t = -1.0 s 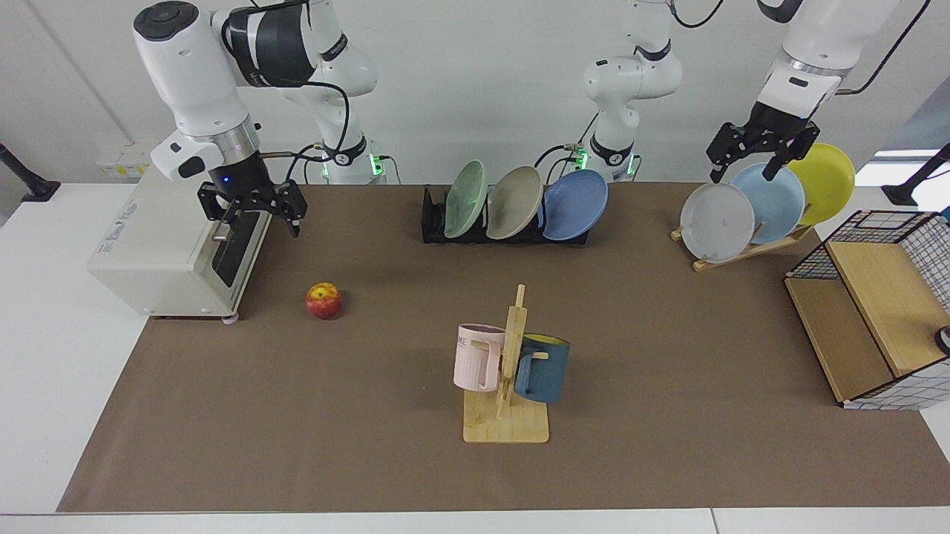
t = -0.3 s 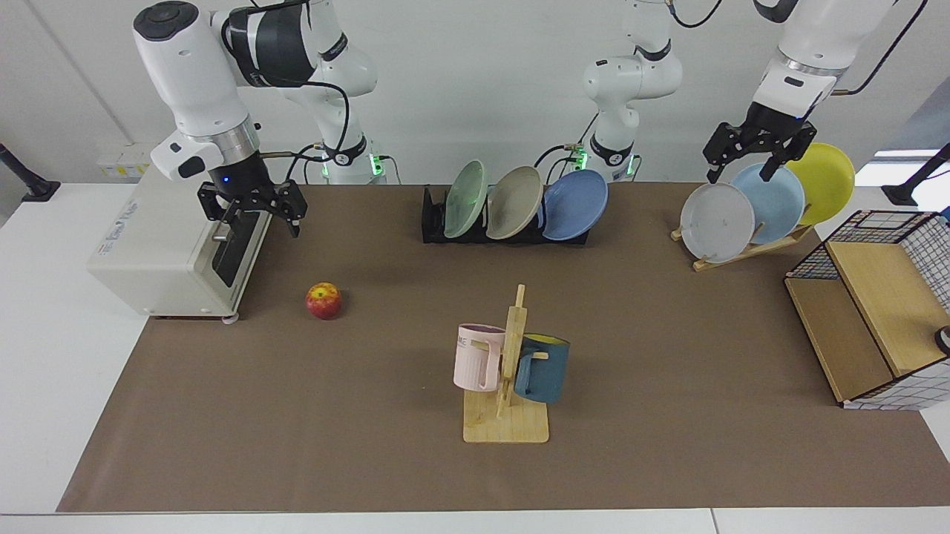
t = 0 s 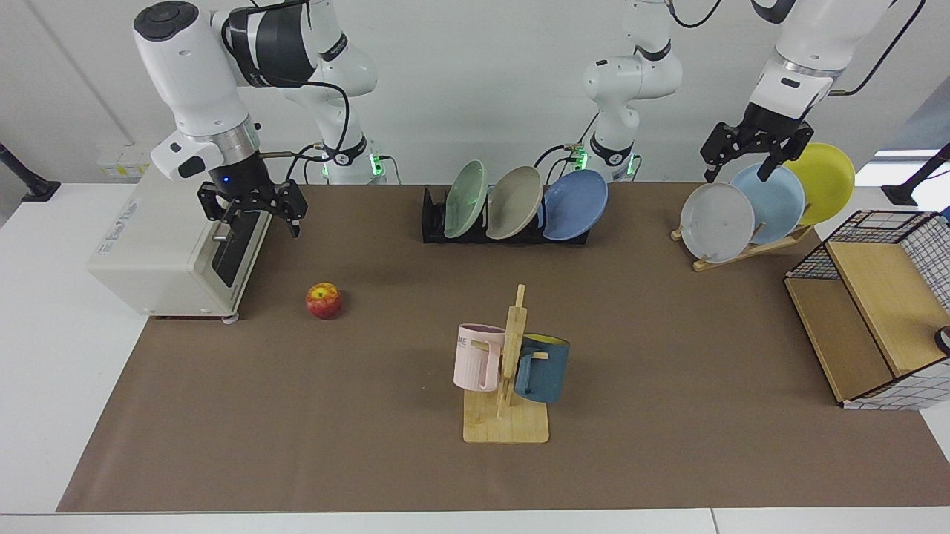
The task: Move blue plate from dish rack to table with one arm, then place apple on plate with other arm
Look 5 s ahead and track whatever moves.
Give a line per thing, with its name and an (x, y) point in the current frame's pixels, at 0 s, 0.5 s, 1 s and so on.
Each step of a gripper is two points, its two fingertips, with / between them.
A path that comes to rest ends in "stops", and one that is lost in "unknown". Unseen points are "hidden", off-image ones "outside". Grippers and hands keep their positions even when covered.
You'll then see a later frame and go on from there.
blue plate: (574, 205) (574, 205) (574, 205) (574, 205) (574, 205) (575, 205) (576, 209) (601, 199) (617, 225) (565, 274) (526, 287)
red apple: (324, 301) (324, 301) (324, 301) (324, 301) (324, 301) (324, 301) (324, 301) (322, 300) (315, 293) (313, 285) (321, 284)
robot's left gripper: (710, 181)/(759, 178) (657, 178)/(705, 173) (597, 193)/(639, 185) (595, 199)/(634, 191) (589, 200)/(626, 193) (601, 201)/(615, 199) (608, 199)/(610, 199) (638, 166)/(641, 166) (663, 204)/(666, 203) (602, 260)/(604, 259) (548, 280)/(550, 279)
robot's right gripper: (243, 236)/(295, 235) (243, 236)/(295, 235) (243, 236)/(295, 235) (243, 236)/(295, 235) (269, 247)/(318, 244) (292, 288)/(335, 286) (306, 305)/(346, 303) (312, 306)/(341, 305) (303, 300)/(335, 298) (304, 291)/(337, 288) (305, 291)/(339, 288)

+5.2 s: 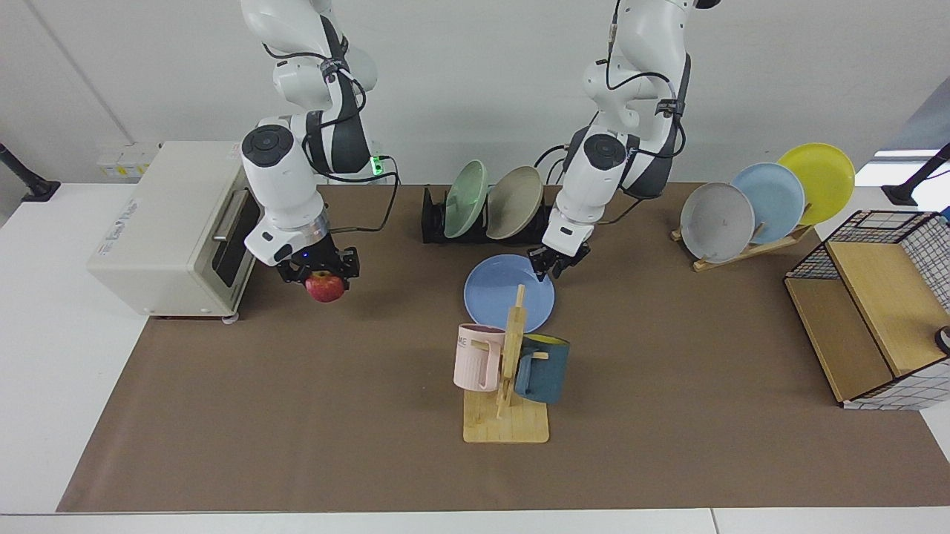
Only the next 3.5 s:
red apple: (325, 283) (335, 282) (414, 267) (493, 266) (502, 279) stops
robot's left gripper: (540, 280)/(552, 277) (565, 274)/(603, 265) (666, 224)/(711, 218) (704, 199)/(752, 197) (690, 201)/(739, 201) stops
robot's right gripper: (312, 290)/(346, 287) (323, 288)/(356, 286) (400, 268)/(432, 268) (484, 273)/(513, 275) (489, 283)/(519, 286) (483, 277)/(523, 280) (379, 281)/(426, 276) (277, 270)/(328, 262)

